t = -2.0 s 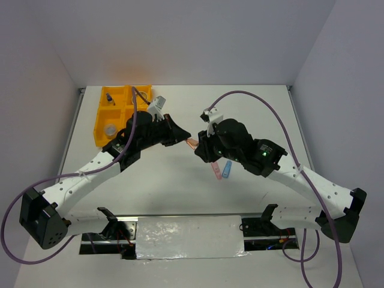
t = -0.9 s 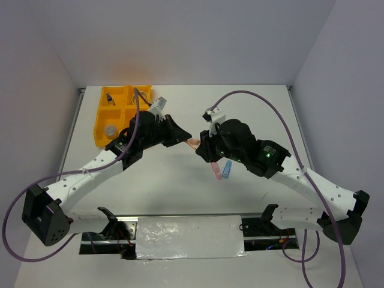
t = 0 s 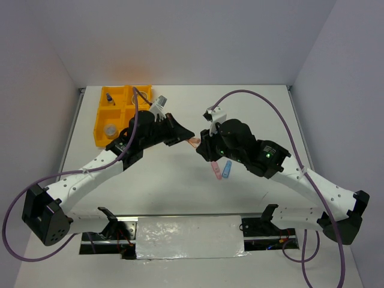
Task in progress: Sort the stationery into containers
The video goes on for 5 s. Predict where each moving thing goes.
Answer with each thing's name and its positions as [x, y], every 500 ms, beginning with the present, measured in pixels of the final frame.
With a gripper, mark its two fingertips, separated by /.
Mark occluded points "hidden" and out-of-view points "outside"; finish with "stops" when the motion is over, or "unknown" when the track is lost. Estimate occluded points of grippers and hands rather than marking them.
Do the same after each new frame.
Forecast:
orange highlighter: [195, 143] [195, 142] [196, 142] [194, 143] [194, 142] [196, 140] [197, 138] [196, 137] [196, 135] [195, 129] [196, 125]
robot's left gripper: [194, 134]/[194, 134] [194, 136]/[194, 136] [193, 138]/[193, 138] [193, 137]/[193, 137] [192, 124]/[196, 122] [188, 113]/[188, 113] [176, 129]/[190, 120] [187, 135]/[195, 125] [193, 128]/[194, 127] [196, 122]/[197, 121] [197, 116]/[198, 116]
robot's right gripper: [198, 148]/[203, 146] [199, 147]/[203, 144] [200, 144]/[205, 141] [198, 147]/[203, 144] [198, 146]/[202, 144] [200, 145]/[204, 142] [203, 144]/[208, 141] [200, 143]/[204, 139] [199, 140]/[203, 137] [193, 144]/[205, 136] [198, 138]/[208, 131]

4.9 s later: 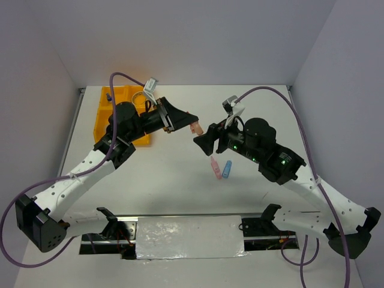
orange highlighter: [195, 125] [196, 125] [195, 125] [198, 120] [201, 112] [197, 111] [196, 119] [195, 126] [192, 124] stops
robot's left gripper: [197, 117]/[197, 117] [197, 115]/[197, 115] [195, 116]/[195, 115] [187, 118]/[194, 111] [186, 142]/[190, 127] [211, 149]/[210, 144] [216, 137]/[212, 129] [208, 127]/[203, 119] [204, 122]/[198, 114] [203, 123]/[198, 114] [201, 124]/[198, 115]
robot's right gripper: [195, 138]/[208, 130] [198, 135]/[205, 130] [193, 131]/[195, 130] [195, 126]/[197, 126] [206, 120]/[208, 120] [196, 121]/[198, 120] [193, 132]/[194, 131] [197, 137]/[198, 136] stops

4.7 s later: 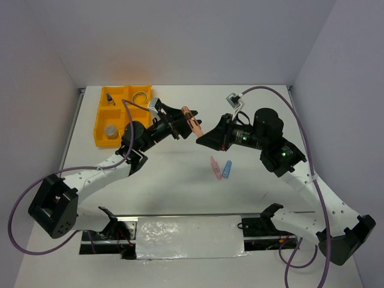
robot's left gripper: [201, 121]/[197, 111] [200, 125]/[197, 115] [195, 120]/[191, 109] [192, 122]/[190, 110] [175, 111]/[170, 100] [181, 92]/[179, 92] [190, 103]/[192, 102] [193, 106]/[194, 106] stops

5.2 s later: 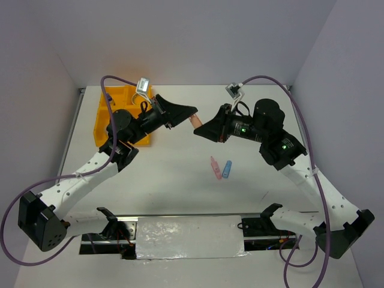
orange highlighter: [194, 120] [193, 119] [190, 122] [173, 123] [139, 115] [135, 118] [137, 126] [139, 133] [139, 133] [139, 133] hidden
blue highlighter: [227, 169] [227, 169] [227, 169] [227, 169] [227, 169] [227, 169] [227, 169] [227, 169] [227, 169] [229, 171] [226, 155]
robot's left gripper: [196, 109]/[197, 109] [196, 107]/[197, 108] [193, 109]/[194, 109] [186, 122]/[188, 122] [136, 108]/[140, 107] [131, 109]/[134, 109] [126, 117]/[141, 115] [129, 104]/[150, 100] [122, 129]/[143, 127] [122, 129]/[144, 128] [132, 128]/[153, 127]
robot's right gripper: [195, 129]/[196, 128] [192, 127]/[194, 126] [186, 130]/[188, 129] [192, 115]/[198, 111] [215, 120]/[226, 117] [223, 136]/[234, 132] [223, 140]/[234, 136] [224, 152]/[241, 154] [227, 159]/[237, 161] [227, 166]/[234, 168] [230, 163]/[235, 165]

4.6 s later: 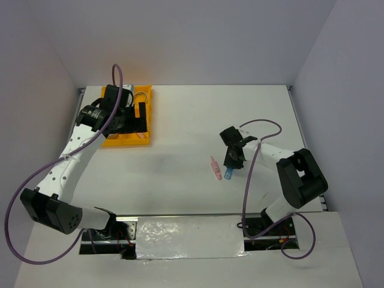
blue highlighter: [229, 171] [225, 150] [222, 132] [225, 131] [225, 129] [222, 125] [187, 117] [137, 117] [140, 123] stops
robot's left gripper: [124, 130]/[145, 128] [142, 127]/[162, 127] [197, 125]/[213, 129] [211, 125]/[223, 129] [217, 124]/[228, 127] [225, 130]/[227, 131] [175, 111]/[177, 111] [135, 118]/[137, 117] [128, 130]/[140, 121] [128, 113]/[145, 103] [129, 125]/[146, 117]
robot's right gripper: [228, 166]/[233, 167] [230, 155]/[235, 157] [224, 121]/[229, 123] [228, 120]/[233, 122] [227, 118]/[233, 121] [225, 117]/[231, 120] [247, 109]/[265, 121] [232, 131]/[250, 137] [223, 141]/[240, 143] [217, 163]/[234, 160] [213, 170]/[224, 167]

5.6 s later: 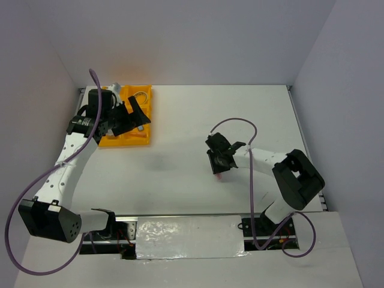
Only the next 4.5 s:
pink highlighter: [216, 168] [209, 146] [203, 133] [202, 134] [200, 135] [193, 138] [192, 141] [187, 135] [187, 126] [187, 119]
robot's left gripper: [132, 128]/[149, 121] [175, 124]/[188, 117] [194, 119]/[202, 116] [204, 121]/[206, 120] [201, 121]/[202, 121] [190, 123]/[191, 123] [192, 129]/[192, 129] [190, 120]/[190, 120] [191, 108]/[192, 108] [186, 107]/[186, 107]
robot's right gripper: [214, 172]/[219, 170] [203, 144]/[208, 143] [201, 138]/[206, 137] [201, 138]/[206, 137] [199, 141]/[204, 139] [191, 145]/[196, 143] [194, 147]/[199, 145] [202, 145]/[212, 141] [207, 139]/[211, 138] [199, 126]/[203, 126]

